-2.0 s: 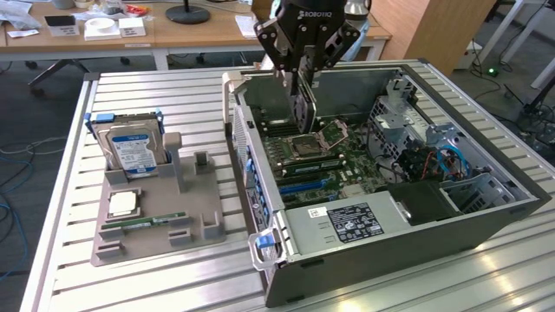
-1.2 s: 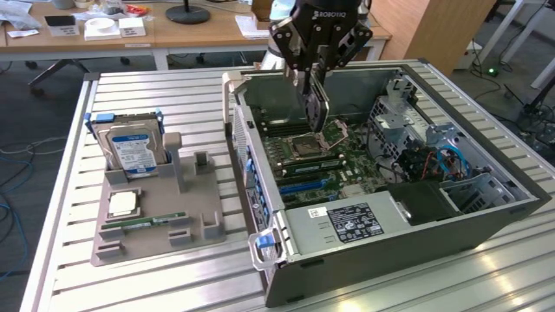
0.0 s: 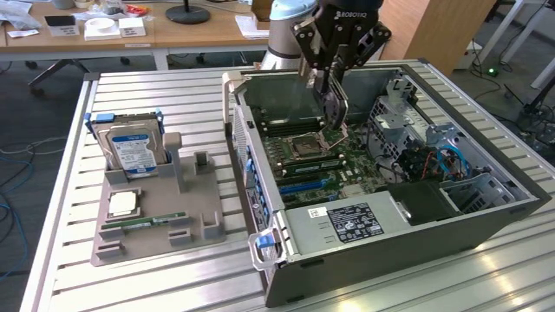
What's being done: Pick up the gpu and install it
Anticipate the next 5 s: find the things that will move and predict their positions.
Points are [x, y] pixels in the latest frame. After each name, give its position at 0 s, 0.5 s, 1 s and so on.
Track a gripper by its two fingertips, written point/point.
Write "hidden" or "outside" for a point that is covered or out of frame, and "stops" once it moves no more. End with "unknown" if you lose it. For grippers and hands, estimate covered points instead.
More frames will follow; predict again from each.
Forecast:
graphics card with black cooler: [330, 95] [339, 94] [348, 93] [356, 92] [362, 91] [367, 91] [371, 90] [376, 89] [380, 88] [384, 88] [387, 87]
gripper: [332, 90]/[321, 90] [340, 89]/[330, 90] [350, 88]/[339, 89] [358, 87]/[348, 88] [365, 87]/[355, 87] [371, 86]/[361, 87] [376, 86]/[367, 86] [381, 85]/[371, 86] [386, 85]/[377, 85] [391, 84]/[382, 85] [396, 84]/[386, 84]

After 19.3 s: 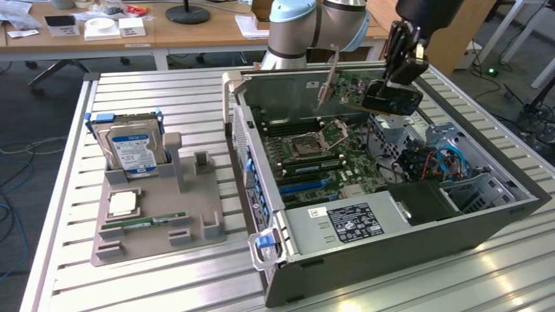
graphics card with black cooler: [371, 93] [370, 94] [369, 95] [369, 96] [368, 97] [368, 98] [368, 100] [367, 101] [366, 102] [365, 103] [362, 105]
gripper: [383, 91]/[384, 97] [382, 91]/[384, 97] [381, 91]/[384, 98] [381, 91]/[384, 98] [381, 92]/[384, 98] [380, 93]/[384, 99] [380, 95]/[384, 101] [379, 95]/[383, 102] [377, 96]/[382, 103] [377, 97]/[382, 103] [374, 99]/[379, 106]

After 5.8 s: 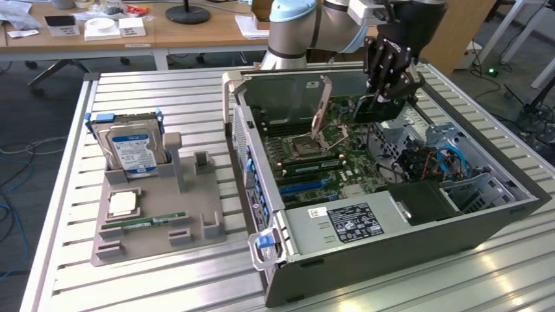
graphics card with black cooler: [358, 110] [357, 111] [357, 113] [356, 114] [355, 115] [355, 117] [354, 118] [354, 120] stops
gripper: [369, 104]/[373, 111] [367, 106]/[372, 112] [367, 106]/[372, 113] [367, 108]/[371, 114] [366, 110]/[370, 117] [365, 111]/[369, 118] [365, 112]/[369, 119] stops

